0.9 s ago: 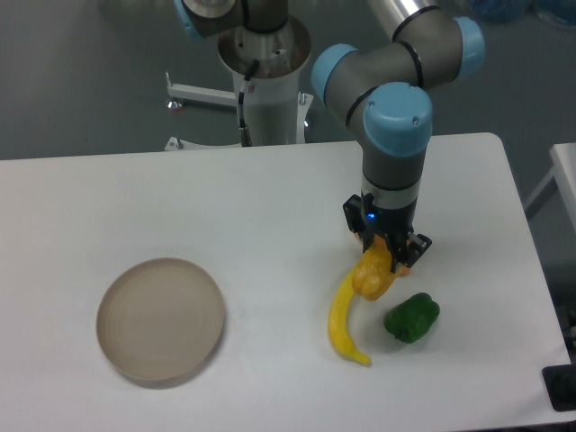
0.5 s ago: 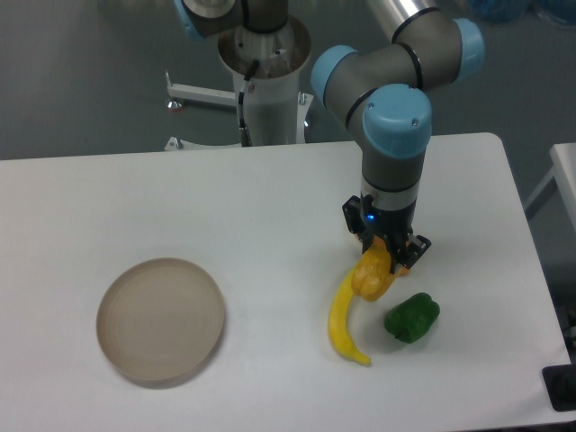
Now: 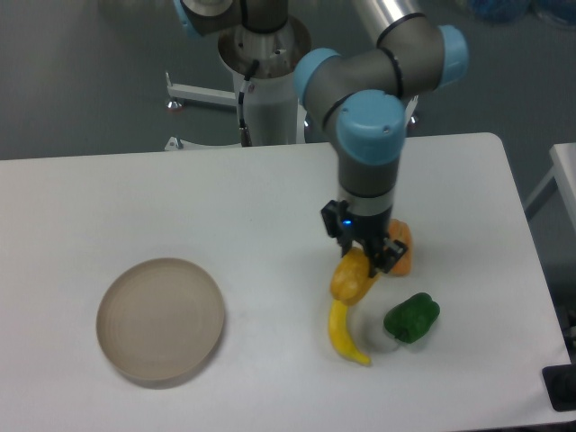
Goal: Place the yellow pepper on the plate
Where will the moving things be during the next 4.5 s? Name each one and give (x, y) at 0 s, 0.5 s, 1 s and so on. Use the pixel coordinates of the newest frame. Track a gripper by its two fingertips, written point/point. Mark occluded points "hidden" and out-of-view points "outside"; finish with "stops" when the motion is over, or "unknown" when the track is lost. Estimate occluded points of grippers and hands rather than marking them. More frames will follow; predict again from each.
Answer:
yellow pepper: (354, 277) (269, 284) (193, 290) (158, 295) (157, 301) stops
gripper: (373, 271)/(351, 256) (297, 279)/(275, 267) (202, 280)/(178, 270) (170, 287)/(147, 278) (171, 292)/(148, 283) (169, 295)/(146, 286) (178, 297)/(134, 280) (222, 297)/(176, 280) (301, 300)/(255, 279) (342, 295)/(297, 271)

